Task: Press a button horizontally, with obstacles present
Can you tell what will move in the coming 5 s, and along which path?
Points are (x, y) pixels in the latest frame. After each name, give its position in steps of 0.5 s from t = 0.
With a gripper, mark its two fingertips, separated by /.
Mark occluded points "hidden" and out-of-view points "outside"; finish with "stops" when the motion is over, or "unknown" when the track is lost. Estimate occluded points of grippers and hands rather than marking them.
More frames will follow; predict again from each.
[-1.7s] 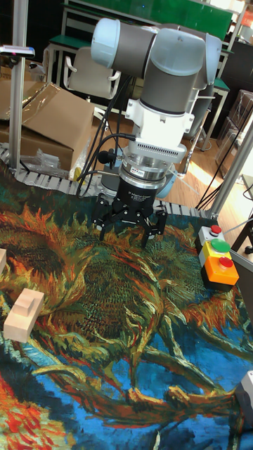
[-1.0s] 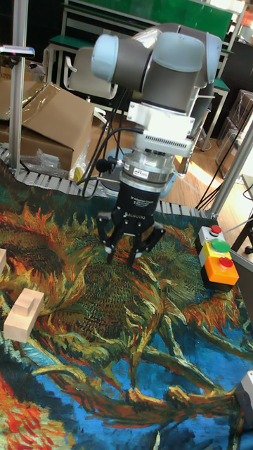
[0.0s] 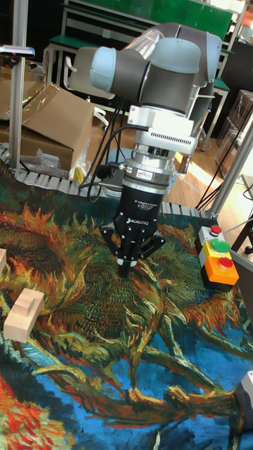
black two-finger gripper: (121, 276)/(125, 277) (119, 274)/(123, 275) (113, 267)/(117, 268) (115, 268)/(120, 268) (120, 269)/(124, 269) (122, 268)/(126, 269) (122, 267)/(126, 268) (125, 268)/(129, 268) (106, 262)/(110, 263) (92, 260)/(96, 261) (84, 263)/(88, 263)

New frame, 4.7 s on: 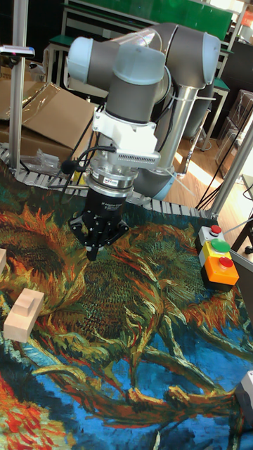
black two-finger gripper: (89, 260)/(93, 261) (80, 264)/(84, 265) (70, 268)/(74, 269) (61, 272)/(64, 273) (47, 271)/(51, 271) (33, 270)/(37, 270) (16, 273)/(20, 273) (0, 276)/(4, 276) outside outside outside

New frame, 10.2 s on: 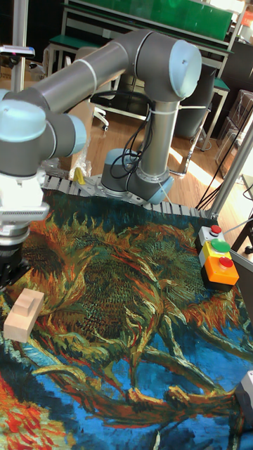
black two-finger gripper: (0, 300)/(1, 301) (8, 291)/(10, 292) (16, 283)/(18, 283) (22, 275)/(26, 275) (25, 269)/(29, 270) (33, 266)/(37, 267) (49, 267)/(53, 268) (66, 268)/(69, 269) (83, 270)/(87, 271) (96, 272)/(99, 273) (98, 273)/(102, 273)

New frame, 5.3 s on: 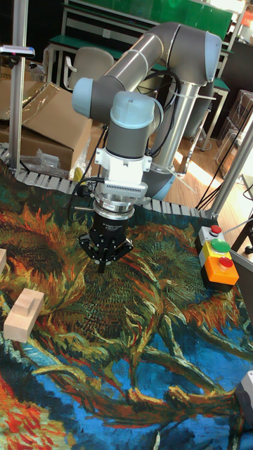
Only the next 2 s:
black two-finger gripper: (99, 273)/(103, 273) (98, 271)/(101, 272) (101, 270)/(105, 270) (111, 268)/(115, 269) (120, 267)/(123, 268)

